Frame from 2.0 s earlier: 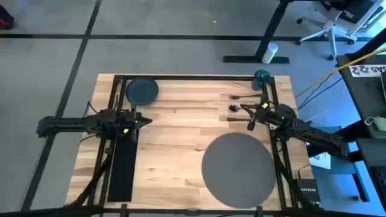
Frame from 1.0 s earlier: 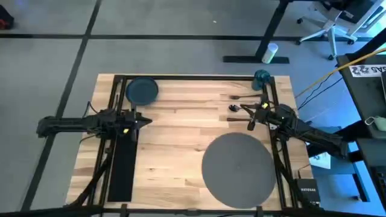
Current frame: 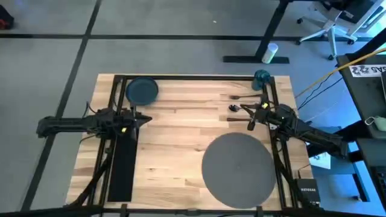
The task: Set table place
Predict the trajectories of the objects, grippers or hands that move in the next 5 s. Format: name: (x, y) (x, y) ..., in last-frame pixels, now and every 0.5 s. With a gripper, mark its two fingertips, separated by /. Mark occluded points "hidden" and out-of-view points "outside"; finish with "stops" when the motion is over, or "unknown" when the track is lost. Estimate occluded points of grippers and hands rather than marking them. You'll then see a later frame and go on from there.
black cloth napkin: (125, 157) (125, 157) (125, 157) (125, 157) (125, 157) (125, 157) (125, 157) (130, 157) (138, 157) (158, 153) (170, 145)
left gripper: (152, 119)/(152, 118) (142, 133)/(145, 132) (132, 147)/(139, 146) (125, 159)/(137, 159) (121, 165)/(137, 165) (118, 169)/(134, 169) (121, 169)/(134, 170) (129, 167)/(138, 169) (138, 167)/(145, 168) (156, 162)/(162, 163) (167, 155)/(173, 156)

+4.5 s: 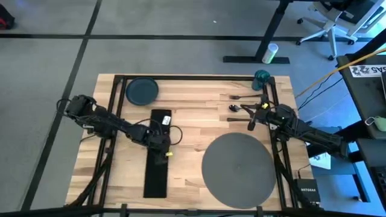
black cloth napkin: (158, 153) (170, 145) (170, 145) (174, 145) (180, 146) (180, 146) (181, 146) (191, 137) stops
left gripper: (156, 162)/(162, 163) (167, 155)/(173, 156) (168, 153)/(175, 153) (170, 153)/(176, 153) (173, 153)/(179, 154) (163, 171)/(169, 172) (168, 172)/(174, 173) (181, 164)/(187, 165) (175, 163)/(180, 164) (168, 164)/(172, 164) (171, 166)/(174, 164)
right gripper: (240, 104)/(240, 106) (240, 104)/(240, 106) (240, 104)/(240, 106) (240, 104)/(240, 106) (240, 104)/(240, 106) (240, 104)/(240, 106) (240, 104)/(240, 106) (240, 104)/(240, 106) (239, 113)/(239, 114) (235, 121)/(235, 122) (225, 128)/(225, 129)

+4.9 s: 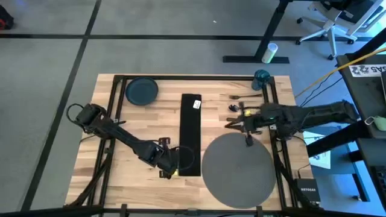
left gripper: (171, 165)/(174, 163) (174, 169)/(177, 166) (174, 174)/(177, 169) (174, 177)/(177, 171) (178, 176)/(181, 170) (177, 177)/(180, 171) (178, 176)/(181, 171) (179, 176)/(182, 171) (180, 175)/(182, 172) (180, 175)/(181, 173) (184, 167)/(185, 166)
right gripper: (224, 125)/(224, 127) (228, 137)/(229, 138) (230, 143)/(231, 145) stops

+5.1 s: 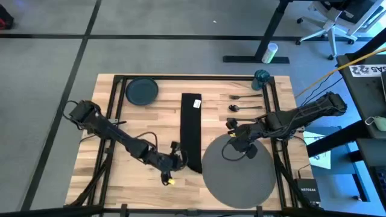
black cloth napkin: (191, 133) (192, 128) (194, 122) (192, 115) (191, 114) (191, 112) (191, 112) stops
left gripper: (185, 165)/(186, 164) (189, 147)/(190, 146) (195, 125)/(195, 124) (192, 105)/(192, 104) (190, 101)/(190, 100) (188, 98)/(188, 97) (188, 97)/(188, 95) (187, 99)/(187, 97) (185, 105)/(185, 102) (184, 111)/(183, 107) (183, 116)/(183, 112)
right gripper: (230, 143)/(231, 145) (230, 143)/(231, 145) (230, 143)/(231, 145) (230, 143)/(231, 145) (229, 143)/(230, 144) (228, 142)/(230, 144) (228, 142)/(229, 144) (227, 141)/(228, 143) (225, 139)/(226, 141) (223, 137)/(224, 138) (222, 136)/(222, 137)

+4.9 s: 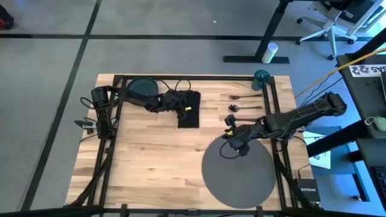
black cloth napkin: (189, 109) (189, 109) (189, 115) (174, 133) (163, 148) stops
left gripper: (183, 113)/(183, 109) (185, 125)/(185, 122) (184, 131)/(185, 128) (168, 150)/(168, 148) (154, 165)/(155, 163) (154, 166)/(155, 164) stops
right gripper: (222, 136)/(223, 137) (221, 136)/(222, 137) (221, 136)/(222, 137) (221, 136)/(221, 137) (215, 135)/(216, 137) (193, 134)/(194, 135) (180, 132)/(181, 133) (178, 132)/(178, 134) (174, 130)/(175, 131) stops

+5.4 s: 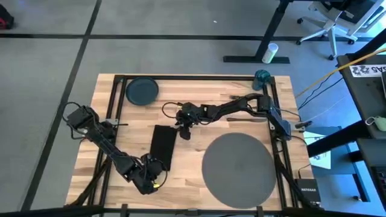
left gripper: (154, 169)/(156, 166) (154, 169)/(156, 166) (154, 169)/(156, 166) (155, 171)/(157, 168) (153, 171)/(155, 168) (151, 171)/(153, 168) (150, 167)/(152, 164) (151, 158)/(153, 155) (152, 150)/(153, 147) (153, 146)/(155, 143) (154, 142)/(156, 140)
right gripper: (176, 128)/(176, 130) (173, 128)/(173, 130) (166, 128)/(166, 130) (166, 128)/(166, 130) (165, 128)/(165, 129) (164, 128)/(164, 129) (163, 133)/(164, 134) (163, 145)/(164, 147) (164, 156)/(164, 158) (165, 161)/(166, 163) (166, 165)/(166, 167)

